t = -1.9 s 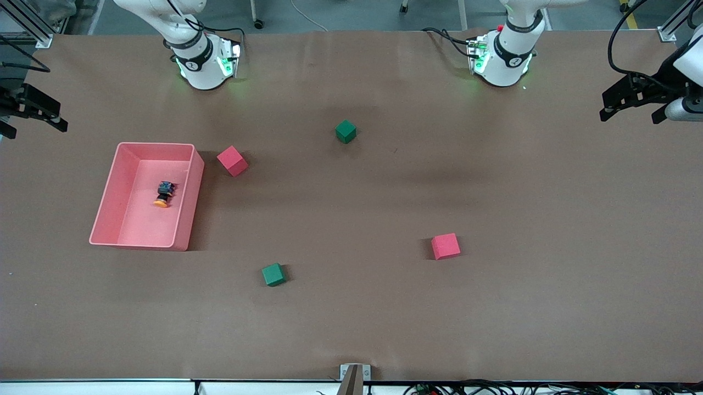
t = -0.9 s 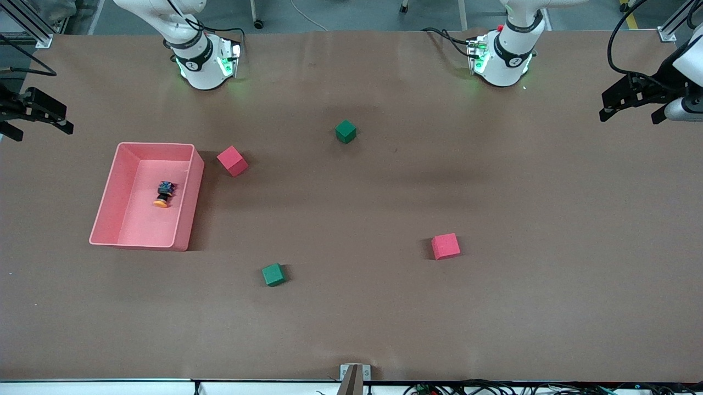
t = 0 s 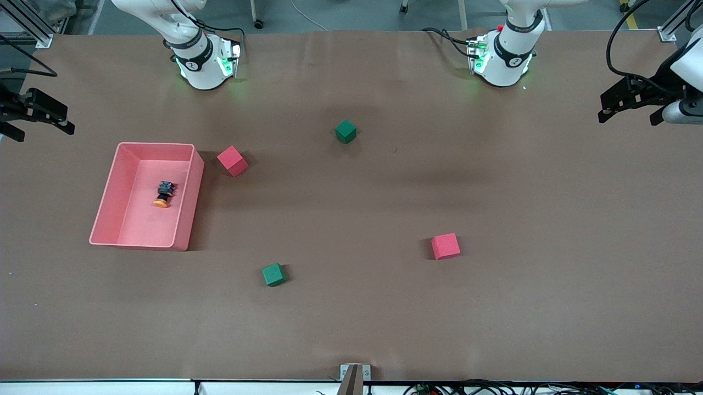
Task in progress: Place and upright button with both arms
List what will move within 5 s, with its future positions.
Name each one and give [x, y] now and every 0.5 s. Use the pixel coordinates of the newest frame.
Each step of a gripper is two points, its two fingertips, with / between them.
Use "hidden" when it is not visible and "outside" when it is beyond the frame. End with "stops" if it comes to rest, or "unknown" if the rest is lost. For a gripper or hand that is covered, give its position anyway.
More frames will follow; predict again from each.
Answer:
robot's right gripper: [25, 137]/[71, 131] [25, 137]/[71, 131] [23, 139]/[70, 133] [27, 140]/[73, 133] [31, 148]/[76, 142] [27, 141]/[72, 134] [17, 127]/[63, 124] [9, 127]/[55, 125] [10, 127]/[55, 126] [19, 132]/[63, 130] [47, 147]/[87, 145]

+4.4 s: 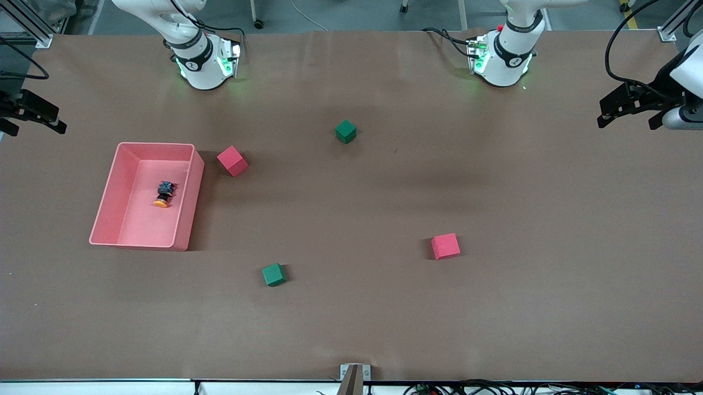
orange-capped push button: [165, 194] [165, 194] [165, 194] [165, 194] [165, 194] [165, 194] [165, 194] [163, 192] [133, 179] [201, 174] hidden
robot's left gripper: [601, 124]/[648, 126] [600, 125]/[647, 127] [599, 125]/[646, 127] [599, 125]/[646, 127] [598, 125]/[645, 127] [592, 125]/[639, 127] [593, 128]/[641, 130] [593, 128]/[640, 130] [592, 128]/[640, 130] [592, 129]/[639, 131] [587, 136]/[634, 138]
robot's right gripper: [18, 132]/[63, 130] [40, 143]/[81, 141] [93, 174]/[127, 173] [121, 197]/[151, 197] [136, 202]/[164, 202] [151, 205]/[171, 205] [157, 207]/[169, 206] [156, 205]/[168, 205] [128, 194]/[142, 192] [213, 191]/[229, 190] [321, 211]/[335, 210]

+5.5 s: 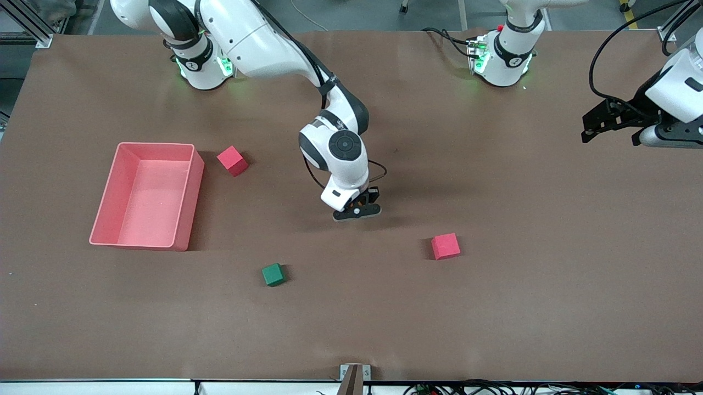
robot's left gripper: [584, 139]/[631, 142] [558, 155]/[601, 157] [499, 176]/[538, 179] [420, 187]/[456, 187] [365, 194]/[397, 192] [339, 193]/[368, 190] [341, 200]/[369, 199] [341, 197]/[367, 197] [346, 199]/[365, 199] [350, 203]/[362, 202] [373, 211]/[385, 207]
robot's right gripper: [350, 209]/[363, 207] [343, 213]/[369, 209] [265, 201]/[303, 202] [137, 164]/[182, 165] [40, 143]/[85, 144] [19, 137]/[65, 138] [15, 138]/[62, 139] [16, 141]/[62, 142] [17, 142]/[64, 143] [25, 145]/[72, 145] [32, 146]/[79, 144]

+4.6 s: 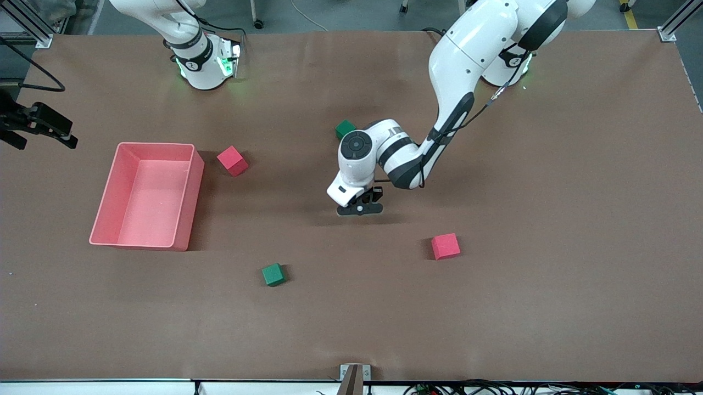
robot's left gripper: [352, 204]/[364, 203] [380, 212]/[392, 208] [437, 217]/[449, 209] [517, 219]/[528, 207] [588, 230]/[597, 218] [617, 245]/[623, 232] [622, 245]/[624, 231] [619, 240]/[621, 227] [617, 238]/[619, 226] [617, 239]/[619, 224] [615, 245]/[619, 217]
robot's right gripper: [26, 145]/[74, 144] [31, 146]/[79, 145] [44, 148]/[92, 144] [55, 147]/[103, 142] [63, 142]/[109, 137] [64, 140]/[111, 135] [65, 140]/[111, 135] [64, 140]/[110, 135] [64, 141]/[110, 137] [18, 139]/[66, 140] [5, 141]/[53, 142]

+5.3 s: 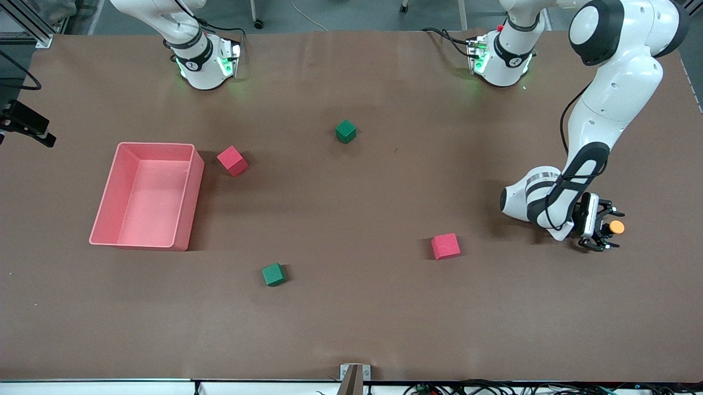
robot's left gripper: [619, 245]/[623, 217] [624, 248]/[630, 219] [631, 249]/[639, 218] [631, 254]/[644, 222] [612, 247]/[637, 216] [609, 221]/[644, 198] [577, 200]/[609, 181] [580, 176]/[621, 170] [593, 163]/[638, 164] [604, 157]/[651, 161] [602, 157]/[647, 158]

